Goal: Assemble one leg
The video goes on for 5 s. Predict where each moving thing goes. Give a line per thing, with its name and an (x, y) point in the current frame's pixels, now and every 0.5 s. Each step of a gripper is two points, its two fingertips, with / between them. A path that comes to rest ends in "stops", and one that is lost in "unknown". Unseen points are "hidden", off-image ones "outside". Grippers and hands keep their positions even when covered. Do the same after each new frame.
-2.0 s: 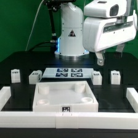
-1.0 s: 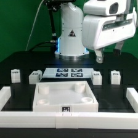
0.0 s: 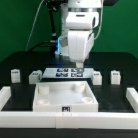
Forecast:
white square tabletop: (65, 98) (65, 98) (65, 98) (64, 98) (64, 98) (73, 99) (103, 102) (105, 102) stops
gripper: (81, 72)/(84, 65) (70, 84)/(67, 77) (66, 92)/(64, 84) (65, 89)/(65, 87) (65, 88)/(65, 87) (75, 88)/(75, 87) (98, 91)/(98, 90) (102, 92)/(101, 91) (103, 96)/(100, 88) (102, 93)/(99, 85) (101, 71)/(101, 66)

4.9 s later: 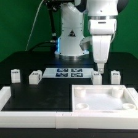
white table leg: (116, 77) (116, 77) (116, 77) (116, 77) (116, 77) (116, 77) (116, 77) (116, 77) (117, 77) (117, 72) (118, 62)
gripper: (101, 74)/(101, 68) (100, 72)/(102, 67) (96, 72)/(111, 68) (103, 70)/(122, 69) (104, 71)/(122, 69) (108, 69)/(126, 67) (107, 73)/(125, 72) (107, 77)/(125, 76) (112, 77)/(121, 77) (113, 77)/(120, 77) (113, 61)/(121, 60)

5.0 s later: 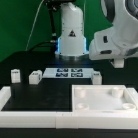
white table leg: (118, 62) (117, 64) (119, 63) (120, 68) (120, 69) (122, 76) (127, 82) (128, 85) (129, 88) (129, 92) (129, 93)
gripper: (113, 61)/(121, 60) (114, 64)/(122, 63) (115, 63)/(124, 62) (115, 65)/(124, 64) (115, 68)/(126, 67) (112, 78)/(123, 77) (122, 81)/(132, 80) (121, 82)/(132, 80) (122, 87)/(133, 85) (123, 91)/(134, 89) (123, 92)/(134, 91)

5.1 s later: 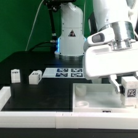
gripper: (123, 92)/(134, 91) (116, 94)/outside (117, 88)/outside (117, 83)/outside (114, 86)/outside (116, 87)/outside (122, 85)/(133, 83) (124, 84)/(136, 86) (128, 83)/(137, 88) (119, 84)/outside (117, 88)/outside

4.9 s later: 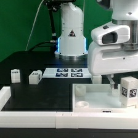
white table leg: (129, 94) (129, 94) (128, 94) (126, 95) (130, 95) (130, 96) (130, 96) (130, 96) (130, 96) (130, 96) (129, 97)
gripper: (117, 88)/outside (120, 89)/(137, 85) (122, 88)/(133, 86) (123, 89)/(135, 89) (130, 88)/outside (120, 87)/outside (121, 89)/outside (125, 90)/outside (128, 88)/(137, 86) (123, 88)/(136, 89) (123, 87)/(133, 89)

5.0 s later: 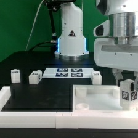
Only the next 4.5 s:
gripper: (123, 87)/(133, 89) (116, 87)/outside (118, 89)/outside (123, 89)/outside (124, 88)/(137, 88) (126, 86)/(135, 89) (123, 85)/outside (115, 87)/outside (120, 87)/outside (119, 87)/(137, 85)

